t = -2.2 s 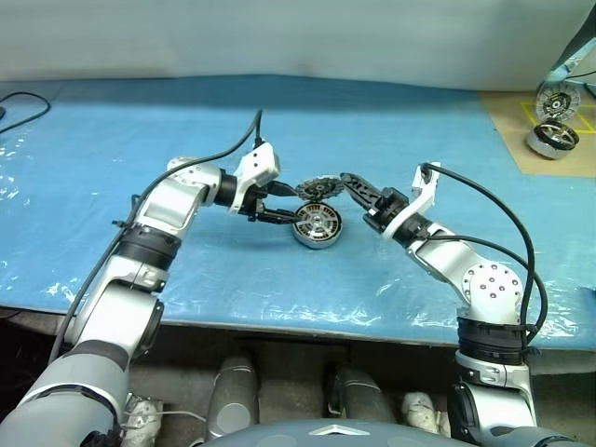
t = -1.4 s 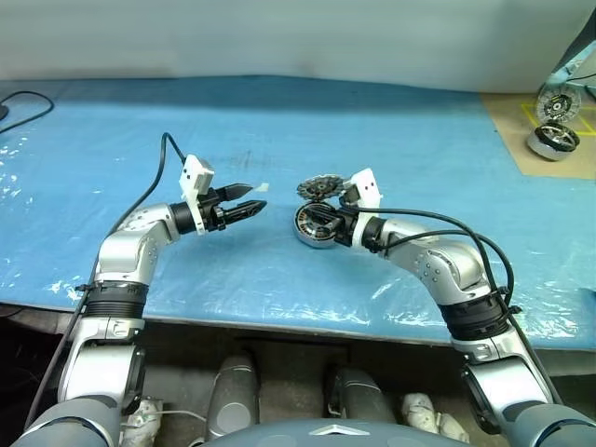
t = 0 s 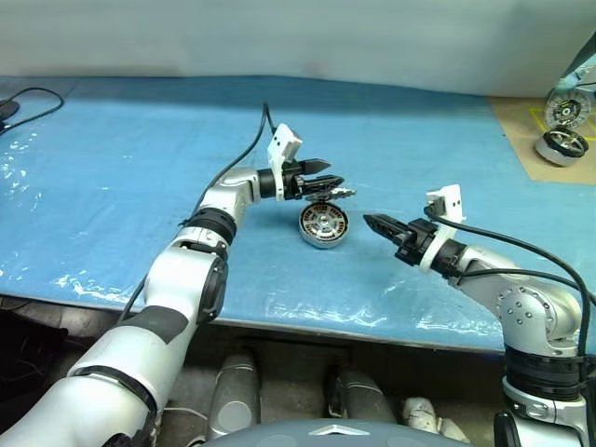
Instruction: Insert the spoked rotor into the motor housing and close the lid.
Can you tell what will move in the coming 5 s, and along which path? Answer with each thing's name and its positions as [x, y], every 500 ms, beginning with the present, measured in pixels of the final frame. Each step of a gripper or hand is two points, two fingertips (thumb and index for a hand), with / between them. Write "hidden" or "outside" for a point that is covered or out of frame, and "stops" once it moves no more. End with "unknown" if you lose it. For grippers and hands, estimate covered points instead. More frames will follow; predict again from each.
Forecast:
round silver motor lid: [330, 194] [330, 203] [329, 210] [329, 218] [327, 202] [326, 186] [328, 184] [329, 183] [332, 199] [331, 220] [330, 219]
left gripper: [344, 180]/[332, 165] [330, 201]/[320, 180] [305, 216]/[297, 193] [280, 232]/[275, 207] [280, 233]/[272, 209] [284, 223]/[275, 202] [300, 193]/[293, 181] [316, 163]/[311, 160] [336, 188]/[332, 184] [331, 221]/[328, 216] [311, 205]/[308, 201]
right gripper: [363, 216]/[370, 215] [363, 214]/[370, 212] [357, 213]/[364, 211] [351, 212]/[358, 210] [353, 216]/[359, 213] [356, 217]/[362, 214] [360, 216]/[367, 214] [365, 215]/[372, 213] [375, 213]/[382, 211] [383, 210]/[390, 207] [342, 215]/[355, 205]
human hand: outside outside outside [331, 204]/[311, 183] [344, 209]/[319, 187] [362, 188]/[341, 177] outside outside outside outside outside

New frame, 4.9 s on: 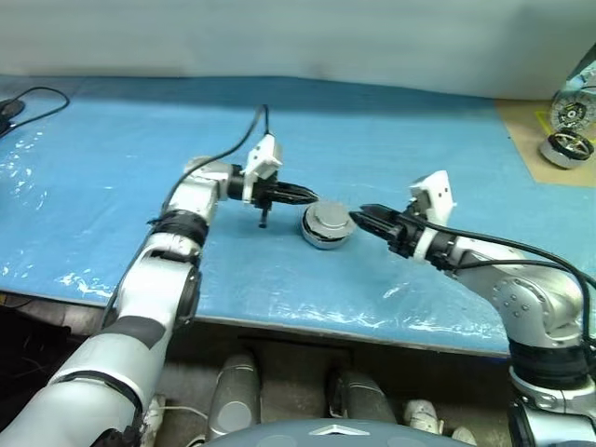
silver motor housing: [326, 227] [323, 226] [321, 226] [319, 226] [319, 226] [318, 226] [316, 227] [320, 244] [321, 248] stops
round silver motor lid: [331, 219] [327, 218] [321, 221] [320, 221] [320, 220] [319, 220] [316, 223] [320, 238] [321, 241] stops
left gripper: [319, 198]/[316, 195] [280, 233]/[278, 228] [279, 228]/[276, 224] [279, 226]/[276, 222] [281, 226]/[278, 222] [281, 225]/[278, 222] [281, 224]/[279, 221] [288, 221]/[285, 219] [298, 234]/[295, 231] [307, 245]/[304, 241] [308, 245]/[305, 241]
right gripper: [349, 213]/[360, 207] [311, 224]/[333, 200] [310, 228]/[329, 205] [310, 228]/[328, 205] [312, 225]/[329, 204] [310, 224]/[328, 204] [307, 228]/[324, 207] [310, 248]/[325, 221] [308, 252]/[324, 225] [305, 255]/[325, 227] [329, 238]/[345, 228]

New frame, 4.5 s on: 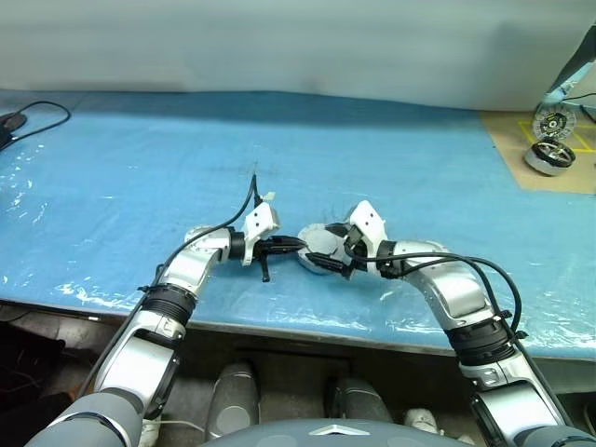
silver motor housing: [321, 250] [322, 250] [323, 250] [321, 248] [318, 241] [316, 237] [304, 187] [299, 187] [299, 190] [300, 192] [304, 187]
round silver motor lid: [321, 244] [322, 244] [323, 244] [321, 242] [318, 237] [315, 232] [304, 183] [298, 183] [298, 186] [300, 188] [304, 183]
left gripper: [307, 245]/[304, 241] [308, 245]/[305, 241] [307, 245]/[304, 241] [304, 245]/[301, 242] [291, 250]/[288, 248] [277, 235]/[273, 235] [253, 191]/[250, 196] [261, 172]/[264, 188] [289, 169]/[285, 186] [301, 174]/[296, 189] [305, 169]/[300, 184]
right gripper: [305, 255]/[325, 227] [329, 238]/[345, 228] [353, 236]/[359, 242] [328, 242]/[339, 259] [315, 237]/[324, 250] [313, 229]/[322, 245] [304, 181]/[311, 200] [298, 182]/[306, 201] [296, 185]/[305, 203] [298, 188]/[306, 205] [302, 181]/[309, 200]

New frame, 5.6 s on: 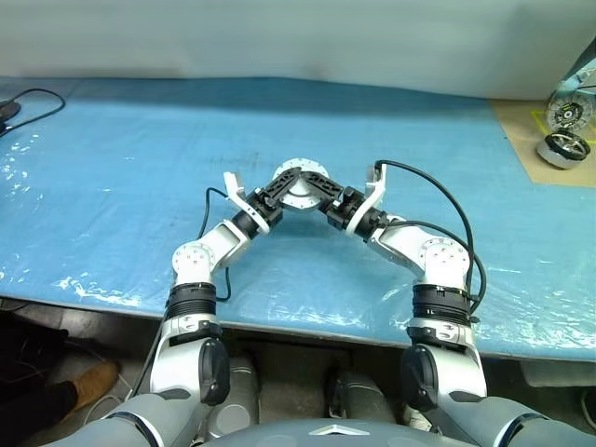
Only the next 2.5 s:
silver motor housing: [301, 186] [278, 164] [246, 169] [240, 185] stops
round silver motor lid: [301, 183] [278, 160] [246, 165] [240, 180] stops
left gripper: [301, 167]/[296, 183] [276, 145]/[274, 162] [245, 152]/[244, 169] [239, 163]/[236, 186] [217, 158]/[197, 171] [212, 169]/[175, 166]
right gripper: [299, 173]/[307, 196] [297, 174]/[305, 196] [301, 186]/[308, 199] [301, 196]/[308, 205] [308, 200]/[328, 201] [340, 206]/[373, 201]

